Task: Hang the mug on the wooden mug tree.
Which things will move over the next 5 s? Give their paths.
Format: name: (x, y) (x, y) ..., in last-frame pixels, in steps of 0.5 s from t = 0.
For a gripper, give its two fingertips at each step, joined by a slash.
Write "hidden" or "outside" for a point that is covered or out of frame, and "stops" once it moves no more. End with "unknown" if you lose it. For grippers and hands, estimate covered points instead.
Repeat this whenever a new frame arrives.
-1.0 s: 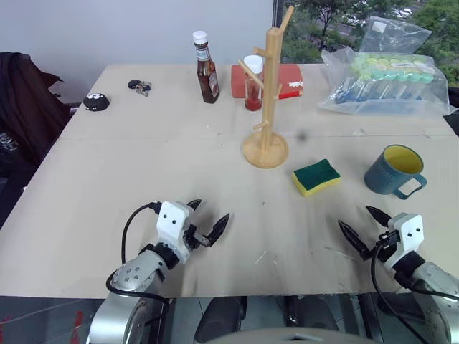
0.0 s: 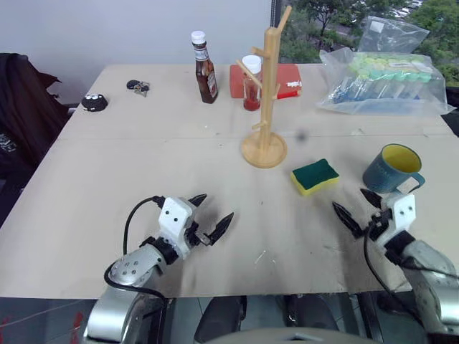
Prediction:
green and yellow sponge: (316, 177) (316, 177) (330, 191) (439, 227) (445, 216) (445, 216) (445, 216) (445, 216) (445, 216) hidden hidden
teal mug with yellow interior: (392, 170) (392, 170) (392, 170) (392, 170) (392, 170) (390, 168) (387, 165) (387, 172) (342, 131) (326, 108) (304, 109)
left gripper: (207, 193)/(234, 212) (234, 180)/(254, 212) (247, 180)/(263, 216) (287, 181)/(292, 224) (287, 181)/(293, 222) (286, 176)/(295, 216) (285, 171)/(296, 210) (283, 164)/(296, 202) (224, 142)/(255, 159) (222, 132)/(257, 150) (225, 132)/(260, 152)
right gripper: (332, 201)/(359, 188) (311, 173)/(326, 166) (326, 186)/(337, 182) (445, 236)/(450, 225) (452, 219)/(443, 186) (411, 185)/(440, 178) (391, 182)/(414, 177) (407, 179)/(419, 176) (361, 131)/(364, 121) (337, 90)/(339, 84) (312, 84)/(313, 78)

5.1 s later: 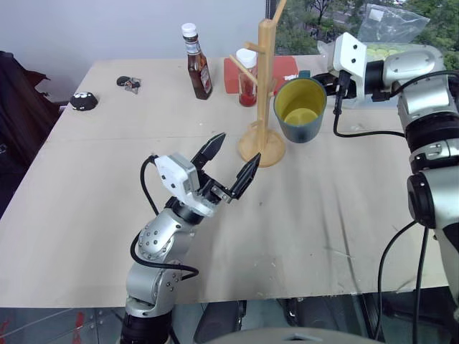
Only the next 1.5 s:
teal mug with yellow interior: (300, 109) (285, 119) (280, 122) (280, 122)
left gripper: (226, 133)/(260, 153) (226, 134)/(260, 153) (226, 144)/(258, 163) (219, 189)/(246, 207)
right gripper: (307, 82)/(308, 77) (295, 95)/(297, 78) (306, 109)/(320, 74) (334, 180)/(358, 165)

